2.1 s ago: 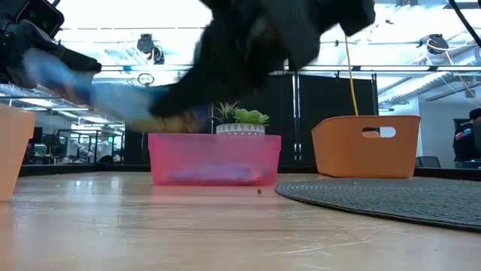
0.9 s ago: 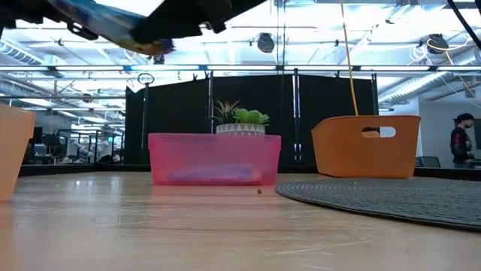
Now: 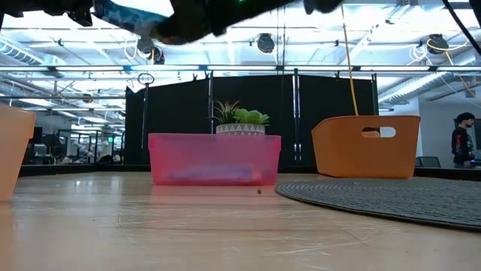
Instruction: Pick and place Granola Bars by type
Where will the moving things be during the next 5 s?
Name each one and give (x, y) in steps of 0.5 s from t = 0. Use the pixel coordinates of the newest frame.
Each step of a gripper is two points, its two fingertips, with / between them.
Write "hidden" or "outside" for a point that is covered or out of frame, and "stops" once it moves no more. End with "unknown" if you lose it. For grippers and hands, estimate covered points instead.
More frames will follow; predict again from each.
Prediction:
blue granola bar: (138, 21) (191, 15) (204, 20) (205, 25) (205, 29) (205, 31) (203, 31) (197, 29) (168, 20) (118, 16) (106, 15)
robot's left gripper: outside outside (160, 14)/(160, 5) (187, 8)/outside (203, 5)/outside (199, 6)/outside (198, 3)/(202, 0) (197, 5)/(197, 5) outside outside outside
robot's right gripper: (182, 28)/(183, 28) (215, 24)/(215, 24) (223, 28)/(223, 28) (224, 34)/(224, 34) (223, 37)/(223, 37) (223, 39)/(224, 39) (223, 38)/(223, 38) (222, 42)/(223, 43) (231, 26)/(236, 39) (308, 17)/(307, 30) (336, 40)/(332, 50)

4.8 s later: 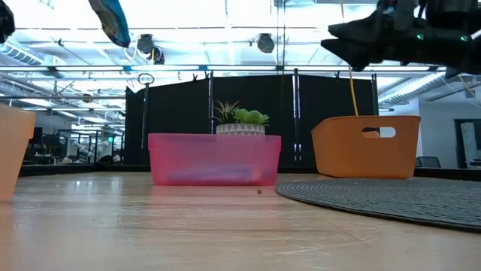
blue granola bar: (110, 13) (101, 17) (88, 17) hidden hidden hidden hidden hidden hidden hidden hidden
robot's left gripper: outside outside outside outside outside outside outside outside outside (120, 57)/(112, 51) (120, 46)/(114, 40)
robot's right gripper: (329, 25)/(324, 37) (348, 42)/(346, 50) (352, 77)/(353, 81) (354, 90)/(355, 94) stops

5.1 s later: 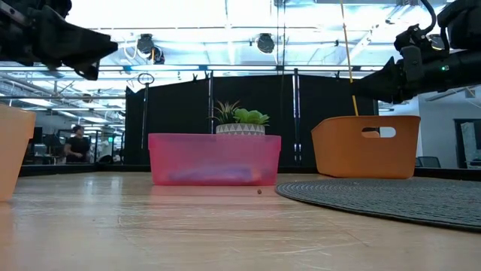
robot's left gripper: (118, 45)/(111, 39) (109, 51)/(102, 45) (109, 61)/(102, 56) (120, 72)/(116, 68) (123, 74)/(120, 70) stops

